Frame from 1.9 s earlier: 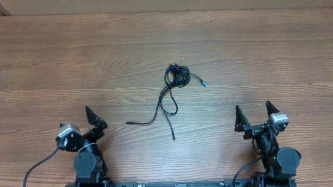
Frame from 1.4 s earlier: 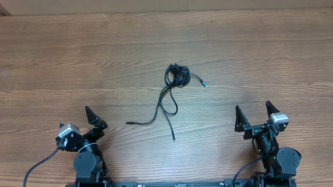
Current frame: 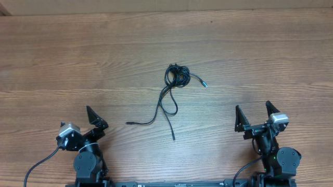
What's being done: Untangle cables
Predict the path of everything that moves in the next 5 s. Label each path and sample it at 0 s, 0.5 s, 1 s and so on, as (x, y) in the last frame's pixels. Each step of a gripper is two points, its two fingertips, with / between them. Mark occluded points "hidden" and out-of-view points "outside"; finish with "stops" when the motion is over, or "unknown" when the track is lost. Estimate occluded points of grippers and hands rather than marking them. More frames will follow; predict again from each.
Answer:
robot's left gripper: (65, 123)/(88, 107) (57, 118)/(80, 103) (36, 122)/(59, 113) (55, 106)/(84, 99) (56, 85)/(93, 83) (103, 74)/(130, 74) (124, 83)/(145, 79) (127, 83)/(148, 80) (141, 87)/(155, 85) (156, 88)/(167, 88) (158, 96)/(167, 96)

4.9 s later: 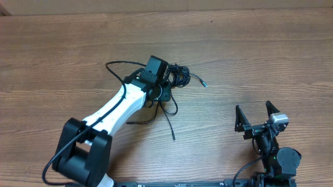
tangled black cables: (173, 88) (172, 89) (167, 87) (166, 88) (166, 89) (165, 92) (164, 95) stops
robot's left gripper: (158, 94)/(168, 94) (162, 100)/(162, 100) (149, 90)/(164, 96) (157, 86)/(167, 89) (162, 94)/(162, 94) (153, 97)/(158, 100) (148, 85)/(168, 90) (153, 80)/(175, 83) (162, 76)/(174, 76) (161, 87)/(171, 87) (163, 86)/(169, 85)

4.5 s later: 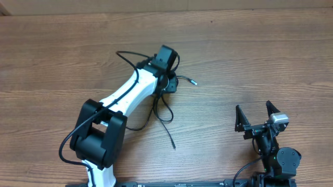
tangled black cables: (164, 96) (164, 96) (162, 96) (157, 96) (157, 95) (159, 96) (159, 101) (157, 108) (157, 108) (159, 106) (162, 103)
robot's left gripper: (161, 87)/(171, 87) (163, 86)/(169, 85) (164, 86)/(165, 86) (160, 92)/(160, 92) (156, 84)/(170, 89) (167, 86)/(168, 87) (168, 77)/(168, 77) (163, 99)/(163, 99) (163, 99)/(163, 99) (166, 93)/(166, 93) (167, 93)/(167, 93)

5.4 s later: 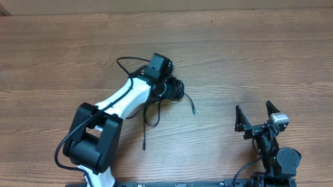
tangled black cables: (163, 101) (162, 103) (160, 105) (166, 99) (172, 96) (175, 98) (179, 99) (181, 100) (182, 100) (184, 100) (185, 99)
robot's left gripper: (170, 92)/(170, 92) (163, 94)/(163, 94) (168, 99)/(168, 99) (176, 88)/(176, 88) (178, 86)/(178, 86) (183, 90)/(183, 90) (187, 91)/(187, 91) (189, 92)/(189, 92) (191, 93)/(191, 93) stops
robot's right gripper: (239, 107)/(266, 102) (239, 107)/(266, 102) (229, 114)/(253, 100) (235, 108)/(258, 93) (231, 86)/(249, 83) (221, 86)/(227, 89) (204, 93)/(216, 94) (200, 92)/(214, 95) (200, 89)/(213, 92) (201, 89)/(211, 92) (212, 86)/(212, 87)

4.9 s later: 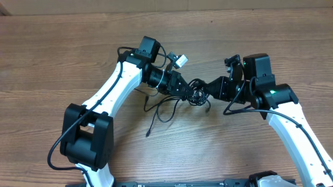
tangled black cables: (184, 99) (191, 99) (192, 97) (191, 95) (195, 90) (200, 91) (200, 93) (199, 95) (198, 95) stops
robot's left gripper: (193, 93)/(193, 93) (191, 94)/(191, 94) (181, 95)/(181, 95) (177, 105)/(177, 105) (177, 109)/(178, 110) (173, 108)/(182, 115) (186, 89)/(196, 98) (197, 87)/(205, 96) (199, 88)/(206, 94) (204, 90)/(204, 90) (201, 92)/(201, 92)
robot's right gripper: (208, 88)/(208, 88) (224, 85)/(224, 85) (227, 81)/(227, 81) (221, 74)/(221, 74) (221, 69)/(221, 69) (222, 69)/(222, 69) (222, 77)/(222, 77) (220, 79)/(220, 79) (217, 80)/(217, 80) (216, 82)/(216, 82) (222, 89)/(222, 90)

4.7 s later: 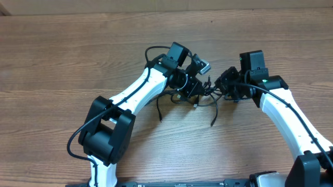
tangled black cables: (196, 95) (195, 94) (194, 92) (194, 92) (192, 90) (193, 88) (200, 88) (194, 88) (185, 89) (184, 90) (182, 92)
robot's left gripper: (203, 91)/(203, 91) (201, 91)/(201, 91) (199, 87)/(200, 87) (202, 87)/(202, 87) (187, 92)/(187, 92) (141, 84)/(141, 84) (147, 82)/(158, 81) (182, 79)/(197, 81) (187, 82)/(194, 81) (179, 85)/(179, 85) (167, 90)/(167, 90)
robot's right gripper: (217, 85)/(217, 85) (222, 88)/(224, 90) (210, 83)/(218, 92) (208, 85)/(213, 91) (208, 89)/(208, 89) (223, 88)/(223, 88) (221, 88)/(221, 88) (213, 89)/(213, 89) (197, 87)/(197, 87) stops

